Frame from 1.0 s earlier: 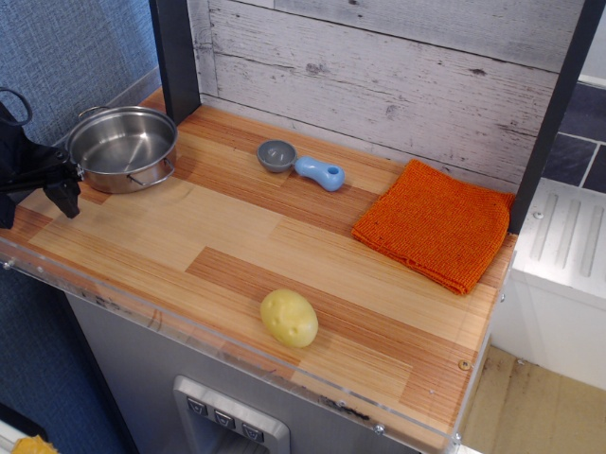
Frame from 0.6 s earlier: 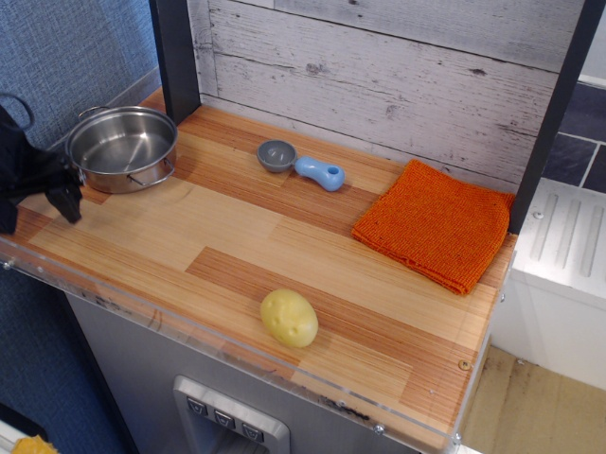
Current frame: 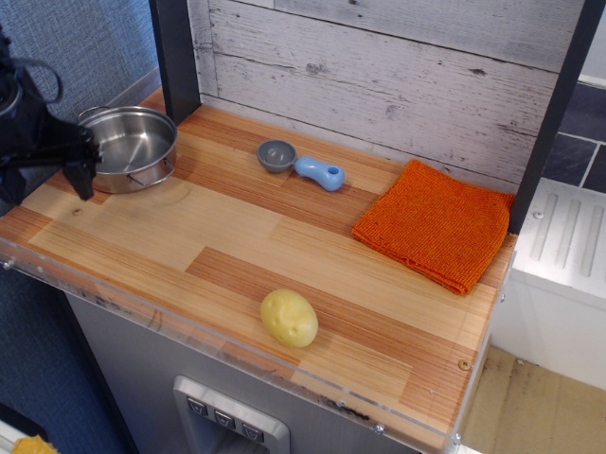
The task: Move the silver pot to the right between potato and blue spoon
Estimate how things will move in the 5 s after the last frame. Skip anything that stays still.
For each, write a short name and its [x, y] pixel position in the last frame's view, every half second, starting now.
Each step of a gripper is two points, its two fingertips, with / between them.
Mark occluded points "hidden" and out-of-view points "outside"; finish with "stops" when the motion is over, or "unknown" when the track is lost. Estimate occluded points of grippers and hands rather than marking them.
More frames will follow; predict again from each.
silver pot: [122, 149] [122, 149] [122, 149] [122, 149] [122, 149] [122, 149] [122, 149] [116, 154] [109, 159] [122, 151] [168, 172]
black robot gripper: [13, 203]/[87, 199] [40, 125]/[113, 142] [71, 84]/[134, 121] [103, 100]/[163, 130] [135, 116]/[191, 139] [148, 139]/[193, 156] [150, 166]/[177, 178] [151, 171]/[172, 180] [153, 176]/[167, 182] [169, 173]/[183, 179] [214, 201]/[229, 207]

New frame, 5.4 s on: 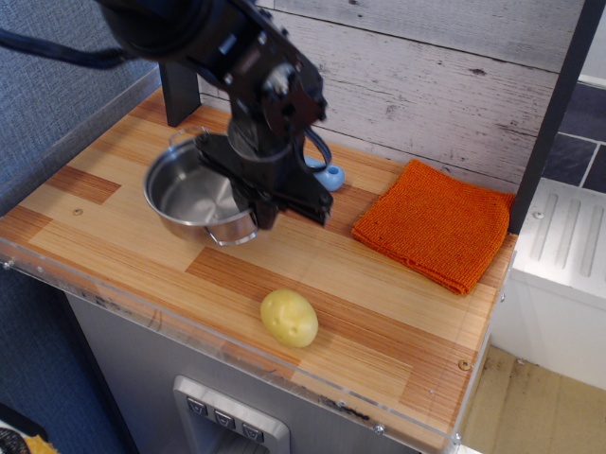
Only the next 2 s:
silver pot: [205, 189] [224, 212] [235, 228] stops
black robot gripper: [251, 222]/[265, 229] [265, 248]/[279, 254] [273, 264]/[289, 270] [254, 248]/[304, 274] [258, 202]/[323, 234]

